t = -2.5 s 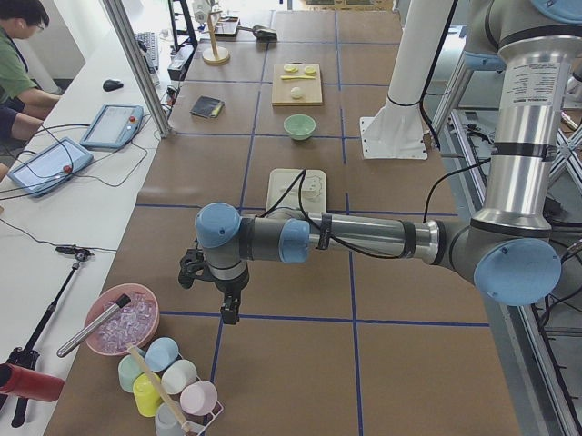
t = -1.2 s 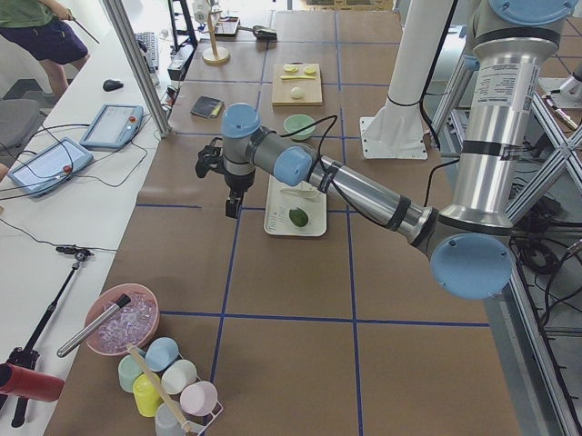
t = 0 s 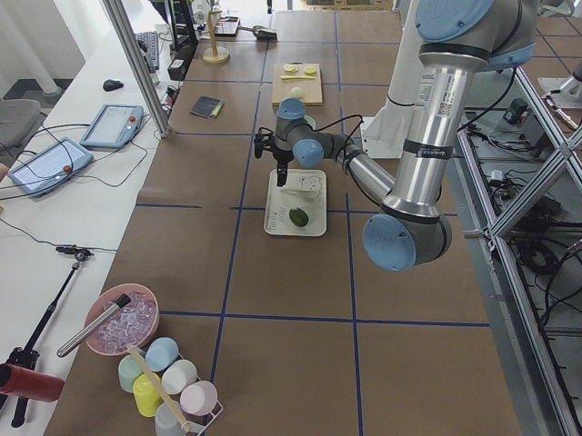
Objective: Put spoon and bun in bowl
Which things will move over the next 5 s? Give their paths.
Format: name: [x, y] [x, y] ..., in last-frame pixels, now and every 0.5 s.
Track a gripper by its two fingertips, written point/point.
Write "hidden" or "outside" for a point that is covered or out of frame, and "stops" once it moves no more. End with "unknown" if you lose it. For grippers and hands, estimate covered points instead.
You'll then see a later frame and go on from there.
white spoon: [301, 193] [301, 193] [301, 193] [301, 193] [301, 193] [301, 190] [301, 184] [299, 170] [295, 146] [292, 133] [291, 133]
robot's left gripper: [280, 186]/[280, 168] [287, 192]/[287, 176] [289, 196]/[289, 181] [291, 198]/[291, 184] [293, 196]/[293, 186] [296, 197]/[296, 191] [297, 191]/[297, 190] [295, 172]/[295, 171] [290, 147]/[290, 145] [288, 132]/[287, 130] [286, 132]/[285, 130]
robot's right gripper: [270, 12]/[270, 7] [270, 18]/[272, 13] [272, 24]/[274, 19] [272, 27]/[275, 22] [272, 29]/[274, 23] [272, 30]/[275, 24] [273, 31]/[275, 26] [274, 48]/[276, 42] [283, 75]/[286, 67] [294, 91]/[295, 82] [296, 95]/[297, 86]

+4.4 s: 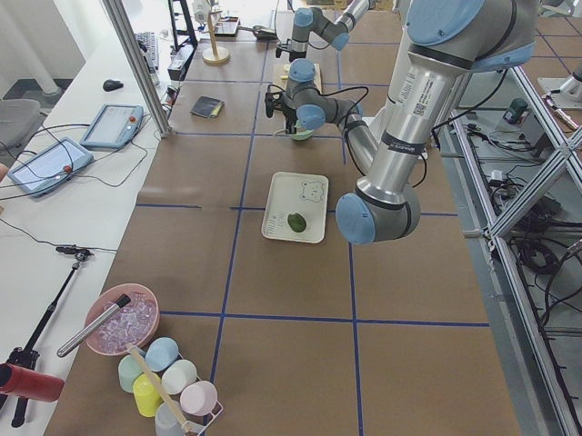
robot's left gripper: [288, 133]/[288, 131] [286, 131]/[286, 130] [283, 133]/[283, 131] [285, 125]/[284, 124] [288, 118]/[287, 117] [289, 122]/[286, 112] [280, 126]/[276, 106] [251, 136]/[253, 117] [229, 168]/[237, 150] [221, 196]/[233, 178] [214, 222]/[229, 204]
robot's right gripper: [292, 89]/[294, 80] [296, 95]/[297, 85] [296, 93]/[296, 90] [292, 89]/[293, 88] [288, 85]/[289, 84] [287, 85]/[287, 84] [286, 86]/[286, 86] [293, 97]/[294, 97] [302, 110]/[302, 109] [302, 111]/[303, 107] [299, 108]/[301, 103]

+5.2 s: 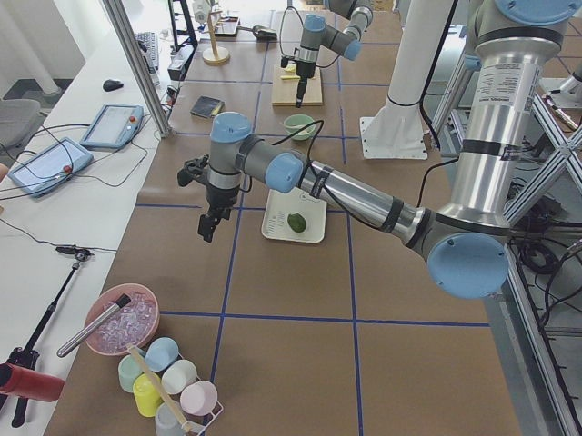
robot's left gripper: [208, 240]/[225, 220] [202, 285]/[220, 259] [230, 302]/[241, 271] [254, 321]/[262, 287] [254, 321]/[262, 288] [254, 321]/[262, 288] [254, 322]/[262, 289] [254, 323]/[262, 290] [254, 323]/[262, 290] [252, 318]/[259, 285] [251, 317]/[258, 283]
robot's right gripper: [297, 106]/[298, 101] [285, 87]/[286, 80] [274, 49]/[273, 41] [276, 22]/[274, 14] [281, 8]/[279, 2] [285, 1]/outside stops

